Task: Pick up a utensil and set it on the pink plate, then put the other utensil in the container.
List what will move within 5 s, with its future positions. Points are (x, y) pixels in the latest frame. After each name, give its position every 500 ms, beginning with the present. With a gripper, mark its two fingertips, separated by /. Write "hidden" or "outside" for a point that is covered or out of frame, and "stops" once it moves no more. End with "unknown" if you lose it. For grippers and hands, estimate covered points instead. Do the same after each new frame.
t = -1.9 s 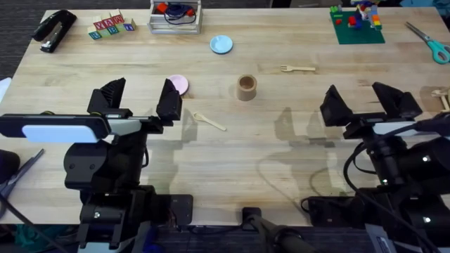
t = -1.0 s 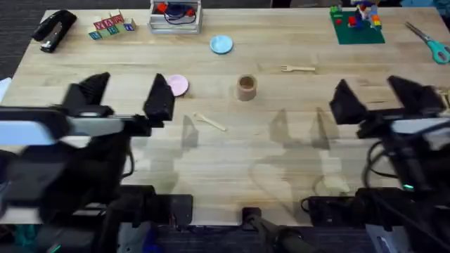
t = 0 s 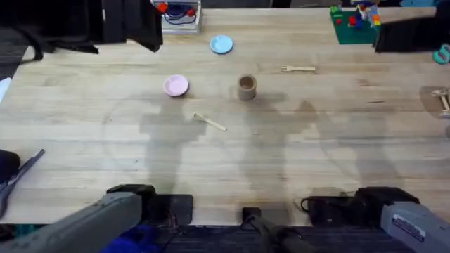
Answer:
robot's left gripper: (96, 48)/(149, 44) (120, 54)/(165, 49) (147, 72)/(186, 51) (168, 81)/(204, 55) (183, 110)/(212, 85) (197, 121)/(221, 98) (199, 129)/(221, 107) (198, 134)/(219, 112) (196, 138)/(213, 113) (192, 143)/(206, 116) (192, 143)/(206, 117)
robot's right gripper: (380, 40)/(436, 37) (367, 36)/(419, 32) stops

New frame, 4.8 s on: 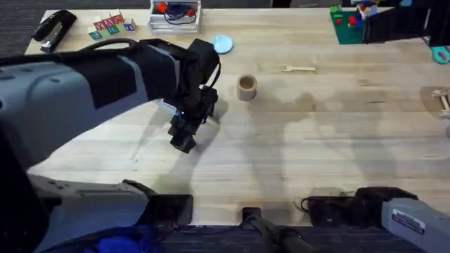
wooden spoon: (210, 122) (206, 126) (203, 130) (196, 105) (175, 92) (159, 86) (169, 87) (173, 86) stops
robot's left gripper: (192, 143)/(206, 117) (198, 130)/(200, 127) (199, 128)/(199, 128) (198, 100)/(198, 100) (170, 82)/(170, 82) (160, 79)/(160, 79) (171, 80)/(172, 80) (175, 81)/(175, 81) (175, 80)/(175, 80) (172, 81)/(180, 81) (165, 68)/(179, 67)

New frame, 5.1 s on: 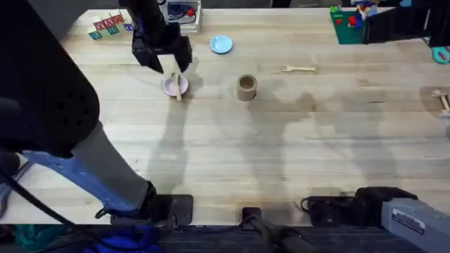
robot's left gripper: (164, 70)/(181, 68) (162, 61)/(184, 60) (132, 53)/(161, 51) (126, 59)/(158, 59) (142, 65)/(177, 67) (143, 81)/(188, 84) (151, 68)/(193, 81) (193, 80)/(218, 104) (190, 83)/(204, 114) (187, 71)/(200, 104) (185, 71)/(199, 104)

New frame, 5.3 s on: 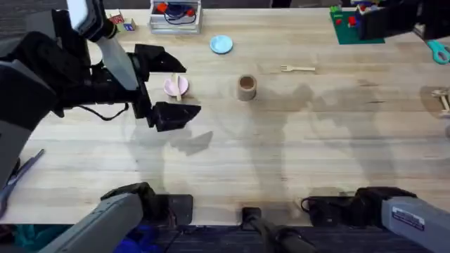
robot's right gripper: (364, 28)/(416, 16) (343, 28)/outside (320, 28)/outside (313, 19)/outside (306, 33)/(323, 11) (305, 41)/(320, 24) (301, 56)/(312, 37) (314, 55)/(321, 33) (300, 60)/(304, 37) (303, 66)/(306, 44) (302, 77)/(301, 56)

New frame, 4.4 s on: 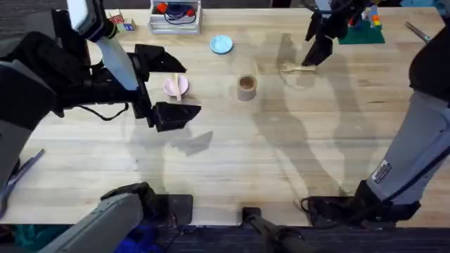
wooden fork: (297, 68) (297, 68) (297, 69) (297, 69) (300, 66) (302, 64) (293, 71) (275, 64) (268, 46) (270, 52) (262, 56)
robot's right gripper: (302, 62)/(305, 40) (302, 77)/(301, 55) (302, 78)/(300, 58) (301, 73)/(300, 62) (299, 66)/(299, 66) (306, 66)/(306, 66) (302, 72)/(302, 72) (277, 68)/(277, 68) (272, 51)/(272, 51) (273, 60)/(273, 60) (265, 68)/(265, 68)

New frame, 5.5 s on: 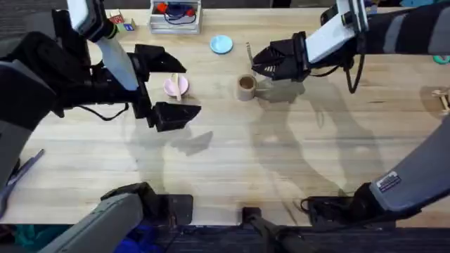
wooden fork: (251, 59) (245, 63) (243, 66) (243, 67) (242, 71) (242, 71) (234, 82) (214, 98) (210, 101) stops
robot's right gripper: (254, 65)/(254, 65) (247, 70)/(247, 70) (246, 73)/(246, 72) (246, 72)/(246, 72) (245, 77)/(245, 77) (245, 77)/(245, 76) (245, 79)/(244, 74) (245, 79)/(244, 74) (245, 79)/(244, 74) (246, 70)/(244, 60) (240, 69)/(230, 35)

